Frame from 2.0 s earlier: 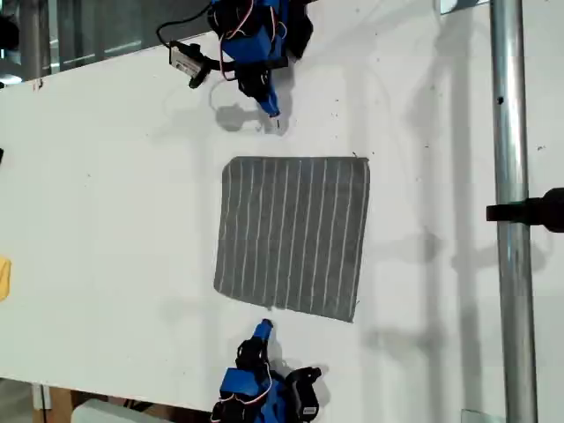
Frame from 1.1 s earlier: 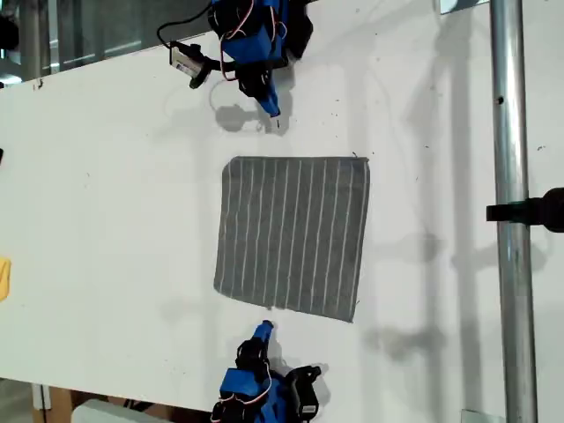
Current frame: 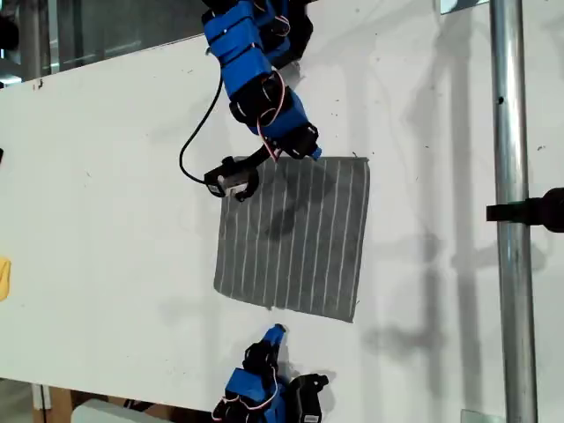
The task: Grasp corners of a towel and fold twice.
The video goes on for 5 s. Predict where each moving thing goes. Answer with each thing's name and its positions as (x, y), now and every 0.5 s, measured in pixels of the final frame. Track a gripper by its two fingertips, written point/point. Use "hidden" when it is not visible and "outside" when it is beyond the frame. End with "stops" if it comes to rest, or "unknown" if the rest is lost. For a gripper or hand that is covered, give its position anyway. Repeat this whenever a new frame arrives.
gray striped towel: (292, 235) (292, 235) (292, 235) (292, 235) (291, 236) (291, 236) (290, 236) (287, 237) (285, 237) (279, 236) (265, 233)
robot's left gripper: (279, 323)/(279, 323) (283, 332)/(283, 332) (307, 338)/(301, 345) (315, 338)/(309, 345) (315, 334)/(308, 343) (331, 312)/(315, 325) (347, 306)/(334, 318) (343, 307)/(342, 308) (357, 320)/(356, 321) (279, 300)/(279, 300) (235, 287)/(235, 287)
robot's right gripper: (308, 152)/(308, 152) (320, 155)/(336, 168) (331, 153)/(349, 166) (338, 163)/(353, 174) (340, 170)/(341, 171) (339, 171)/(340, 171) (338, 171)/(339, 172) (336, 174)/(336, 174) (369, 173)/(370, 174) (283, 162)/(283, 162) (241, 161)/(242, 161)

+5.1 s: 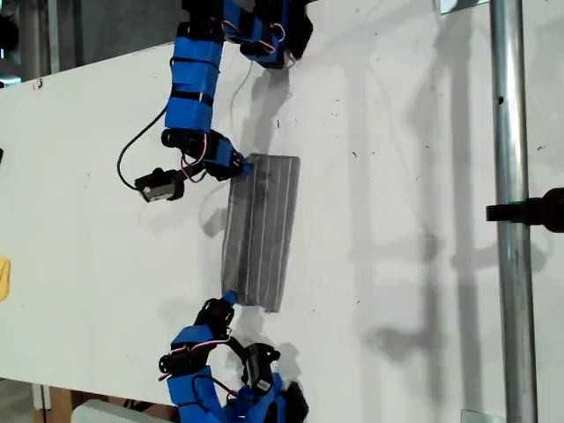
gray striped towel: (260, 232) (270, 233) (272, 234) (273, 235) (273, 235) (273, 235) (273, 236) (273, 235) (275, 215) (284, 187) (285, 201)
robot's left gripper: (236, 286)/(235, 287) (268, 290)/(268, 290) (276, 300)/(272, 308) (256, 323)/(254, 330) (295, 324)/(295, 324) (306, 328)/(306, 328) stops
robot's right gripper: (244, 163)/(244, 163) (281, 166)/(281, 166) (284, 157)/(289, 167) (271, 117)/(278, 143) (289, 99)/(283, 123) (288, 116)/(279, 142) (289, 146)/(284, 176) (290, 173)/(284, 195) (284, 140)/(284, 141) (279, 115)/(279, 116) (276, 179)/(276, 180)

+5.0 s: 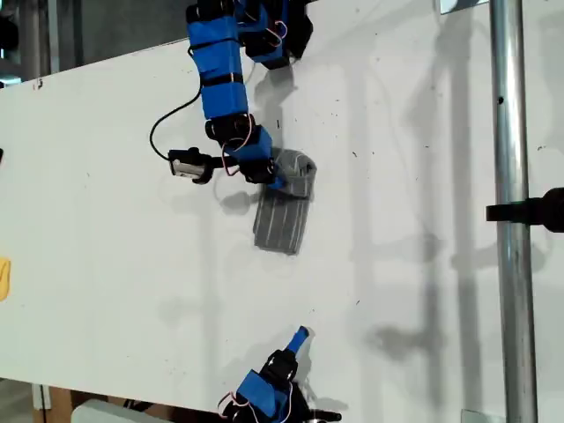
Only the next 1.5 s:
gray striped towel: (285, 201) (276, 221) (273, 227) (273, 227)
robot's right gripper: (276, 179)/(276, 180) (258, 225)/(258, 228) (241, 243)/(239, 251) (267, 139)/(267, 140)

